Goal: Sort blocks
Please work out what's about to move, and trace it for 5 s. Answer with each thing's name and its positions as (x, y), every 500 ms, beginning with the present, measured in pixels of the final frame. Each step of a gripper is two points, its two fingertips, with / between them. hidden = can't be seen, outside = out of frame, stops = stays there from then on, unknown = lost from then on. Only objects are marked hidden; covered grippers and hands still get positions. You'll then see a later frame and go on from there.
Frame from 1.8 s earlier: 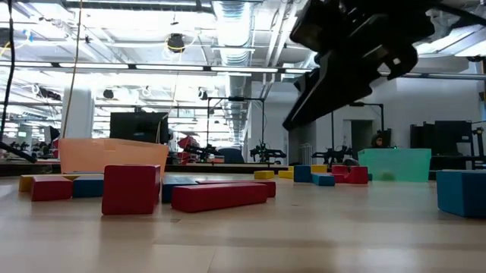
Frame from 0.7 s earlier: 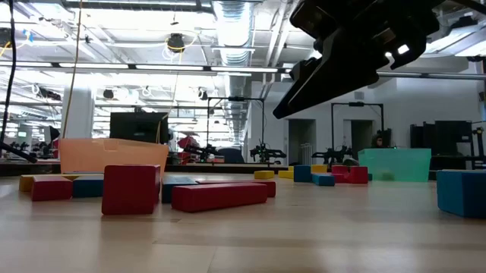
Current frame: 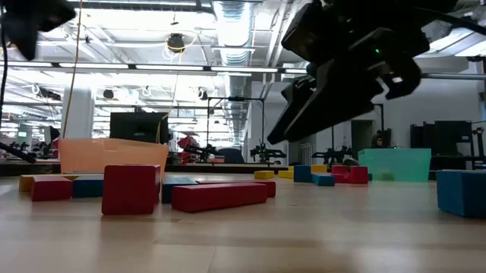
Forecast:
long yellow block: (58, 183) (58, 183) (58, 183) (59, 183) (60, 182) (61, 182) (76, 168) (133, 124) (188, 87) (206, 76) (209, 74)
flat red block: (52, 188) (52, 188) (52, 188) (57, 188) (64, 188) (71, 187) (74, 187) stops
long blue block: (93, 186) (93, 186) (93, 186) (104, 186) (119, 186) (134, 186) stops
robot's left gripper: (37, 60)/outside (105, 66)/(79, 62) (85, 114)/(53, 110) (25, 175)/outside (65, 185)/(49, 186) (69, 187)/(55, 189) (70, 185)/(61, 186) (140, 126)/(133, 127) (199, 86)/(195, 86) (211, 79)/(208, 79) (214, 77)/(211, 77)
robot's right gripper: (286, 138)/(270, 141) (286, 164)/(278, 159) (293, 155)/(280, 154) (286, 150)/(274, 150) (289, 152)/(276, 152) (291, 153)/(277, 152) (287, 149)/(274, 148) (242, 90)/(236, 98) (220, 55)/(222, 63) (221, 62)/(224, 66) (223, 68)/(224, 69)

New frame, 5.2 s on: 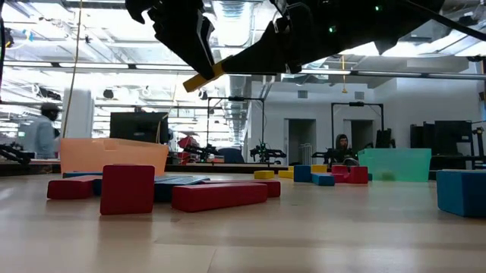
long yellow block: (210, 74) (223, 92) (310, 104) (356, 122) (380, 136) (387, 141) (395, 152) (398, 159) stops
robot's left gripper: (213, 78)/(209, 78) (202, 71)/(195, 71) (166, 63)/(154, 60) (126, 103)/(106, 105) (80, 140)/(47, 141) (96, 150)/(73, 154) (121, 149)/(108, 152) (124, 154)/(115, 155) (130, 161)/(122, 161) (134, 156)/(114, 150) (110, 153)/(66, 148)
robot's right gripper: (223, 67)/(224, 69) (236, 86)/(238, 86) (315, 97)/(318, 94) (365, 113)/(370, 110) (379, 128)/(384, 126) (383, 132)/(388, 130) (398, 146)/(403, 144) (385, 148)/(397, 144) (370, 129)/(381, 127) (345, 104)/(351, 107) (326, 68)/(321, 79)

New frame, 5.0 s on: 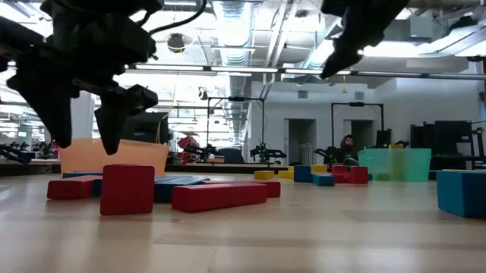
long red block: (240, 189) (240, 189) (240, 189) (240, 189) (240, 189) (240, 189) (240, 189) (238, 188) (231, 173) (211, 71) hidden
flat red block: (75, 187) (76, 187) (72, 188) (66, 189) stops
long blue block: (137, 186) (137, 186) (137, 186) (137, 186) (137, 186) (137, 186) (137, 186) (142, 186) (153, 186) stops
tall red block: (128, 184) (128, 184) (128, 184) (128, 184) (128, 184) (128, 184) (128, 184) (123, 184) (112, 184) stops
robot's left gripper: (110, 153)/(66, 148) (112, 160)/(65, 160) (101, 191)/(64, 194) (69, 190)/(69, 190) (89, 188)/(60, 190) (108, 174)/(66, 178) (107, 170)/(66, 174) (119, 167)/(81, 172) (146, 107)/(116, 105) (167, 21)/(142, 15) outside
robot's right gripper: (326, 68)/(321, 79) (312, 110)/(305, 115) (300, 99)/(291, 108) (283, 84)/(276, 96) (281, 66)/(271, 82) (292, 164)/(278, 164) (278, 188)/(263, 189) (270, 186)/(258, 186) (264, 193)/(260, 193) (235, 74)/(231, 80) outside

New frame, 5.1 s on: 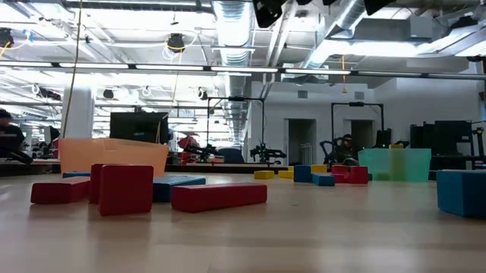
robot's left gripper: outside outside outside outside outside outside outside outside outside outside (175, 68)/(175, 69)
robot's right gripper: outside outside outside outside outside outside outside outside outside (239, 22)/(231, 46) (252, 53)/(244, 74)

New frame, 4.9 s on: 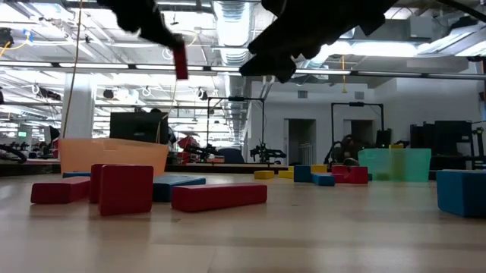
long red block: (180, 58) (154, 121) (139, 147) hidden hidden hidden hidden hidden hidden hidden hidden
robot's left gripper: (182, 53)/(182, 53) (155, 116)/(157, 116) (140, 137)/(142, 137) (136, 143)/(138, 143) (132, 147)/(135, 147) (131, 147)/(136, 148) (132, 140)/(140, 142) (143, 101)/(149, 97) (153, 42)/(144, 27) (140, 18)/outside (139, 50)/(100, 27)
robot's right gripper: (249, 49)/(242, 71) (262, 53)/(250, 76) (260, 53)/(249, 76) (259, 52)/(249, 75) (259, 51)/(249, 74) (261, 48)/(250, 73) (261, 48)/(250, 73) (260, 51)/(249, 74) (267, 46)/(251, 69) (279, 49)/(254, 72) (218, 125)/(203, 131)

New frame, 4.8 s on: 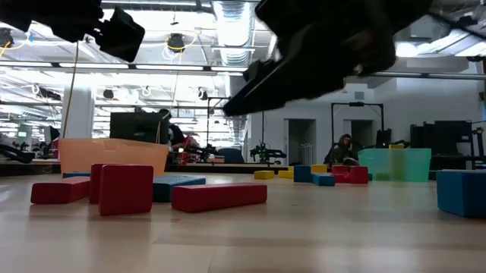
long blue block: (175, 188) (183, 188) (206, 188) (254, 187) (246, 173) (238, 159) (225, 120) (198, 8) hidden hidden hidden
long red block: (219, 196) (219, 196) (224, 197) (235, 199) stops
robot's left gripper: (140, 39)/(102, 17) (141, 50)/(103, 28) (141, 52)/(104, 30) (141, 53)/(103, 31) (139, 58)/(101, 36) (141, 59)/(106, 38) (155, 50)/(126, 32) outside outside outside outside
robot's right gripper: (247, 102)/(225, 112) (187, 159)/(174, 160) (250, 167)/(236, 174) (269, 114)/(252, 119) (282, 199)/(256, 190) (272, 195)/(263, 191) (244, 131)/(243, 131) (205, 16)/(205, 19) outside (194, 0)/(195, 4) (196, 3)/(197, 10)

